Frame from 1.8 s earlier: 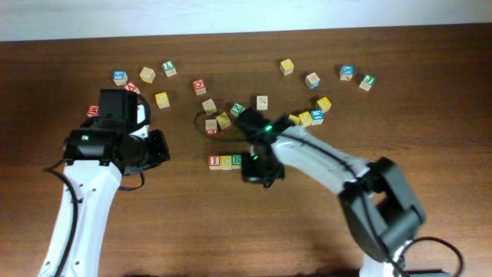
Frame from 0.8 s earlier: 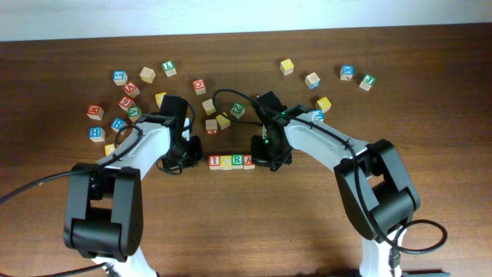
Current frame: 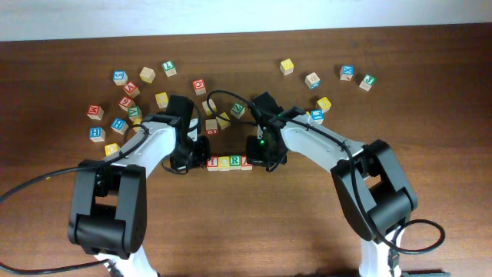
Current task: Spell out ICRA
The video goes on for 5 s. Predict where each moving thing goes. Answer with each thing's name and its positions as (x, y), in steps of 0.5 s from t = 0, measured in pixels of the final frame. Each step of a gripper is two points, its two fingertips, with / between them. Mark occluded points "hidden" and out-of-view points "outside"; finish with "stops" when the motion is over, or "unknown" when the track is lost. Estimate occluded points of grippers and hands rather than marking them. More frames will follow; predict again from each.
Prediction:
robot's left gripper: (204, 165)/(204, 165) (191, 161)/(191, 161) (134, 150)/(173, 136) (134, 151)/(173, 137) (133, 151)/(173, 137) (133, 151)/(172, 137) (133, 151)/(172, 137) (133, 151)/(172, 137) (133, 151)/(172, 137) (133, 151)/(172, 137) (139, 142)/(179, 139)
robot's right gripper: (254, 164)/(254, 164) (260, 166)/(263, 167) (291, 171)/(335, 170) (296, 188)/(342, 185) (315, 160)/(358, 158) (341, 177)/(380, 173) (342, 167)/(381, 163) stops

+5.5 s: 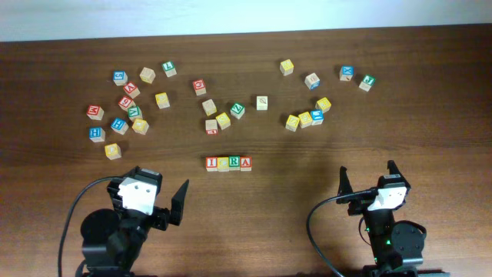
robot's left gripper: (139, 168)/(181, 180) (133, 168)/(176, 175) (128, 175)/(170, 175) (129, 175)/(170, 175) (117, 178)/(159, 174) stops

